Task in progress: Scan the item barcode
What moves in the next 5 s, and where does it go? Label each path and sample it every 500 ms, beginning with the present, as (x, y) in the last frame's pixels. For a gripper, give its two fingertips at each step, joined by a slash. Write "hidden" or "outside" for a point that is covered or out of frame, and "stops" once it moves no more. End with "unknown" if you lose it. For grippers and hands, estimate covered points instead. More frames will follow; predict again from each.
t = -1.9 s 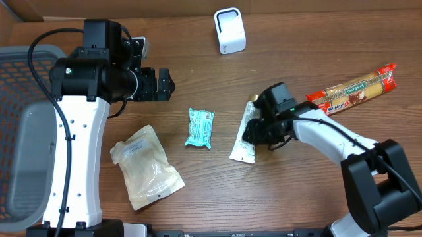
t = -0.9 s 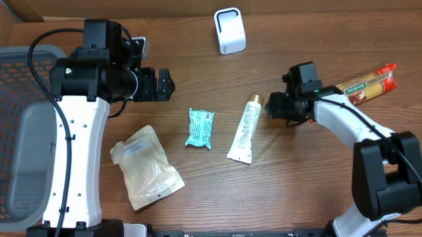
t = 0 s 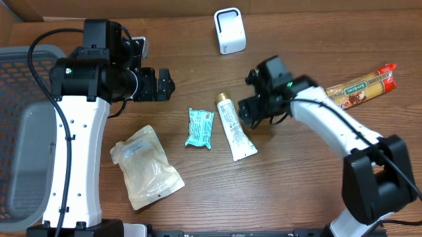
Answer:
white tube with gold cap: (235, 128) (235, 128) (235, 128) (234, 128) (230, 133) (237, 114) (237, 96) (239, 75) (244, 48) (248, 21) (252, 11)
robot's right gripper: (239, 117)/(262, 108) (234, 134)/(250, 122) (234, 138)/(246, 129) (231, 140)/(240, 133) (235, 146)/(236, 145) (239, 124)/(239, 124) (246, 95)/(246, 95) (247, 103)/(247, 103) (257, 66)/(257, 66) (264, 22)/(264, 22) (259, 24)/(259, 24)

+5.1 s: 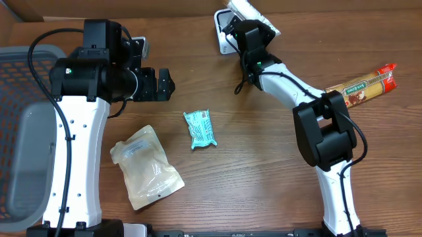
white tube with gold cap: (253, 15) (248, 17) (244, 23) (246, 28) (290, 34) (317, 55) (336, 83) (354, 112) (355, 118) stops
robot's right gripper: (259, 25)/(259, 25) (254, 26)/(254, 26) (254, 31)/(254, 31) (252, 40)/(252, 40) (282, 41)/(282, 41) (334, 84)/(334, 84) (342, 108)/(342, 108) (337, 110)/(351, 126) (315, 82)/(344, 95) (214, 114)/(237, 108) (201, 130)/(219, 127)

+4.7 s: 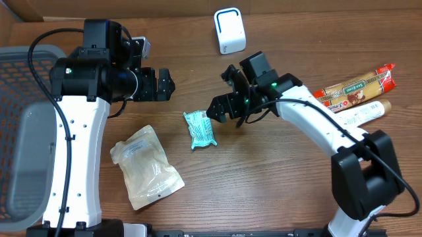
teal packet: (200, 129) (200, 129) (199, 129) (213, 132) (221, 133) stops
robot's right gripper: (207, 117)/(228, 110) (198, 132)/(213, 130) (202, 134)/(204, 134) (217, 141)/(229, 136) (219, 117)/(237, 109) (233, 117)/(248, 112) (243, 137)/(244, 137) (228, 149)/(229, 149) (230, 128)/(252, 123) (227, 125)/(245, 117) (219, 131)/(231, 127)

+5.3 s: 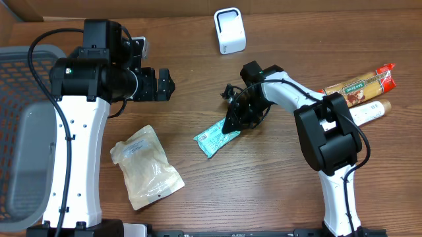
teal packet: (217, 137) (220, 129) (249, 82) (258, 87) (262, 54) (253, 8) (245, 14) (241, 22) (236, 26) (237, 28) (249, 26)
robot's right gripper: (223, 134)/(224, 134) (228, 123)/(228, 123) (261, 80)/(261, 80) (269, 97)/(269, 97) (284, 57)/(284, 57) (262, 10)/(263, 10) (248, 15)/(248, 15) (240, 22)/(240, 21) (238, 19)/(238, 19) (240, 22)/(240, 22) (269, 33)/(269, 33)

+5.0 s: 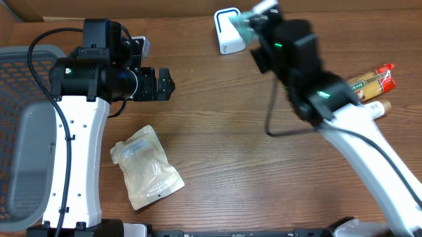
teal packet: (249, 26) (334, 75) (338, 88) (342, 102) (346, 113) stops
translucent beige pouch: (146, 167) (146, 167) (146, 167) (146, 167) (146, 167) (146, 167) (146, 167) (146, 167) (145, 168) (138, 173) (138, 173)
robot's left gripper: (137, 86)/(172, 86) (137, 86)/(172, 86) (137, 86)/(172, 86) (137, 86)/(172, 86) (137, 86)/(172, 86) (138, 84)/(173, 82) (115, 67)/(151, 60) (115, 74)/(152, 67) (113, 79)/(150, 71) stops
robot's right gripper: (269, 33)/(269, 33) (350, 79)/(350, 79) (361, 108)/(362, 109) (355, 115)/(368, 128) (313, 92)/(329, 100) (217, 125)/(234, 120) (166, 158)/(180, 144) (151, 166)/(164, 152) (150, 166)/(162, 155) (157, 165)/(157, 165) (164, 156)/(171, 151)

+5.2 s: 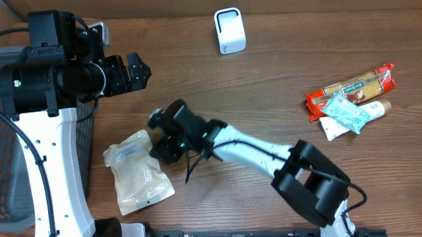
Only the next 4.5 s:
translucent beige pouch: (138, 173) (155, 161) (172, 148) (189, 136) (194, 134) (200, 133) (206, 129) (211, 123) (212, 119) (227, 116)
robot's right gripper: (149, 158)/(159, 144) (134, 176)/(142, 154) (144, 169)/(155, 149) (193, 138)/(211, 126) (217, 122)/(237, 114) (176, 157)/(192, 137) (187, 161)/(195, 144) (207, 150)/(209, 146) (212, 145)/(212, 145) (231, 114)/(231, 114)

